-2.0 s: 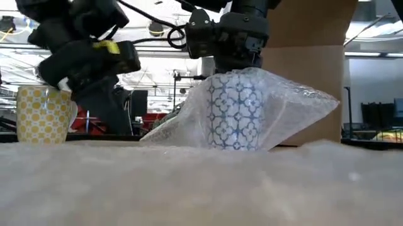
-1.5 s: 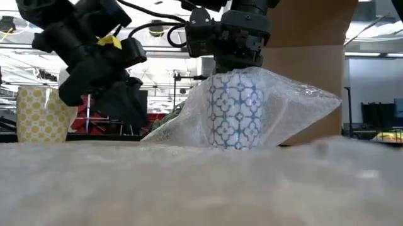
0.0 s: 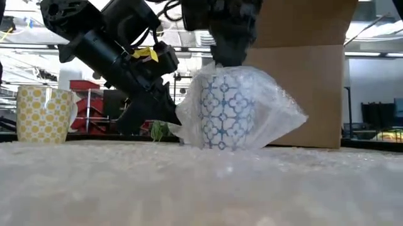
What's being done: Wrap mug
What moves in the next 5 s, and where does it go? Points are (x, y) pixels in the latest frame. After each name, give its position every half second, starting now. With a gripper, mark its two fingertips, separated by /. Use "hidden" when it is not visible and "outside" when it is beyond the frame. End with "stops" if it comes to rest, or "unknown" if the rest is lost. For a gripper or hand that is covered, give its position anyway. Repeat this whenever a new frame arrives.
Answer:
blue patterned mug: (228, 113) (228, 113) (228, 113) (229, 113) (226, 113) (228, 113) (230, 112) (232, 110) stops
clear bubble wrap sheet: (236, 110) (233, 107) (230, 104) (233, 107) (229, 111) (237, 111) (240, 109) (242, 107) (243, 105) (244, 106) (246, 106)
left gripper: (181, 126)/(184, 122) (179, 127)/(182, 123) (177, 129)/(181, 124) (178, 127)/(181, 123) (184, 114)/(188, 107) (198, 99)/(200, 92) (201, 95)/(203, 88) (201, 93)/(204, 87) (205, 83)/(207, 78) (204, 84)/(207, 78) (202, 77)/(205, 72)
right gripper: (222, 75)/(229, 75) (206, 53)/(214, 51) (190, 31)/(198, 28) (230, 82)/(238, 82) (223, 102)/(230, 102) (224, 101)/(232, 101) (227, 87)/(235, 87) (230, 71)/(239, 71) (233, 81)/(243, 82) (227, 94)/(239, 95) (231, 87)/(241, 88)

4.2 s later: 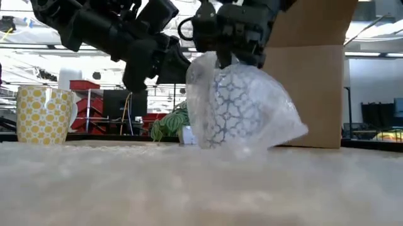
blue patterned mug: (236, 109) (234, 109) (233, 108) (221, 108) (208, 109) (187, 109) (166, 110) (151, 110) (144, 109) stops
clear bubble wrap sheet: (241, 105) (246, 107) (246, 106) (229, 103) (214, 101) (193, 102) (170, 103) (155, 101) stops
left gripper: (204, 83)/(207, 78) (204, 84)/(207, 78) (201, 72)/(204, 67) (197, 65)/(200, 61) (194, 62)/(197, 58) (180, 65)/(184, 60) (160, 66)/(165, 61) (143, 65)/(149, 61) (130, 71)/(138, 65) (124, 71)/(133, 65) (120, 73)/(130, 66)
right gripper: (227, 93)/(238, 94) (228, 94)/(239, 95) (232, 83)/(242, 83) (236, 74)/(243, 74) (231, 68)/(238, 69) (206, 70)/(215, 72) (178, 70)/(189, 73) (155, 69)/(169, 73) (145, 78)/(158, 81) (142, 77)/(153, 80) (139, 62)/(148, 64)

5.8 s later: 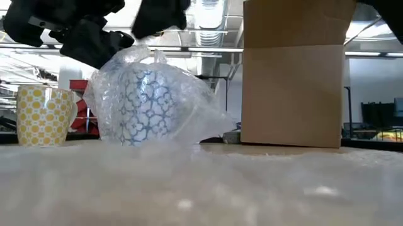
clear bubble wrap sheet: (155, 102) (153, 104) (153, 106) (155, 107) (158, 107) (160, 107) (163, 108) stops
left gripper: (112, 75)/(125, 68) (109, 74)/(123, 68) (103, 77)/(111, 72) (100, 81)/(105, 76) (102, 84)/(108, 79) (105, 85)/(111, 80) (92, 95)/(99, 91) (79, 104)/(88, 101) (90, 91)/(99, 88) (116, 67)/(122, 63) (112, 72)/(120, 66)
right gripper: (133, 38)/(140, 39) (139, 72)/(149, 73) (140, 83)/(150, 85) (144, 82)/(153, 83) (147, 77)/(156, 78) (143, 85)/(152, 86) (147, 92)/(156, 94) (142, 79)/(152, 80) (141, 74)/(151, 75) (148, 84)/(157, 85) (139, 59)/(146, 61)

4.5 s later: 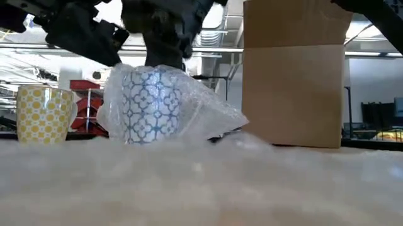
blue patterned mug: (151, 109) (151, 109) (150, 109) (154, 109) (163, 110) (163, 110) (166, 110) (170, 110) stops
clear bubble wrap sheet: (166, 107) (164, 106) (166, 107) (170, 108) (177, 109) (177, 108) (179, 108) (183, 109) (183, 110) (184, 109) (187, 110)
left gripper: (116, 67)/(122, 63) (112, 72)/(120, 66) (114, 76)/(122, 71) (126, 69)/(131, 65) (124, 73)/(128, 69) (123, 73)/(128, 68) (125, 76)/(130, 70) (122, 81)/(127, 77) (115, 86)/(120, 83) (100, 98)/(108, 95) (92, 104)/(102, 101)
right gripper: (148, 84)/(157, 85) (139, 59)/(146, 61) (150, 93)/(159, 95) (153, 93)/(162, 95) (159, 80)/(168, 81) (161, 72)/(169, 73) (168, 90)/(177, 92) (168, 96)/(177, 97) (159, 85)/(168, 86) (159, 90)/(168, 91) (167, 88)/(176, 89)

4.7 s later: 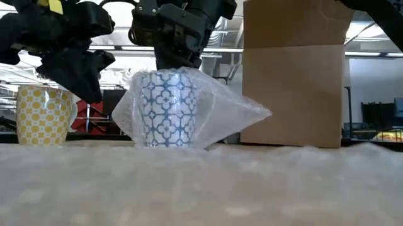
blue patterned mug: (168, 110) (173, 111) (177, 112) (177, 112) (178, 112) (181, 111) (180, 111) (180, 111) (180, 111) (178, 110) (182, 109)
clear bubble wrap sheet: (185, 109) (188, 111) (192, 111) (192, 111) (193, 110) (197, 110) (194, 109) (192, 109) (194, 110) (196, 109) (203, 108)
right gripper: (161, 96)/(170, 97) (171, 83)/(180, 84) (173, 87)/(182, 89) (174, 84)/(183, 85) (175, 86)/(184, 87) (178, 101)/(187, 102) (177, 87)/(186, 88) (172, 69)/(178, 71) (171, 84)/(179, 86) (172, 98)/(181, 99) (177, 97)/(186, 98)

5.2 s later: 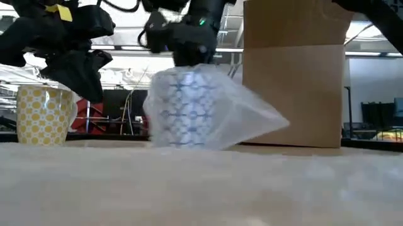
cardboard box: (294, 74) (294, 74) (294, 74) (290, 73) (274, 70) (270, 73) (271, 74) (274, 74) stops
left gripper: (94, 104)/(103, 101) (101, 100)/(109, 97) (105, 98)/(113, 95) (113, 93)/(119, 90) (120, 88)/(125, 85) (124, 85)/(128, 81) (128, 78)/(133, 74) (133, 70)/(137, 66) (139, 61)/(143, 57) (150, 51)/(153, 46) (157, 45)/(160, 40)
right gripper: (180, 94)/(189, 95) outside outside outside (269, 58)/(277, 61) (261, 83)/(269, 85) (263, 77)/(271, 80) (266, 64)/(277, 67) (269, 53)/(281, 56) outside outside

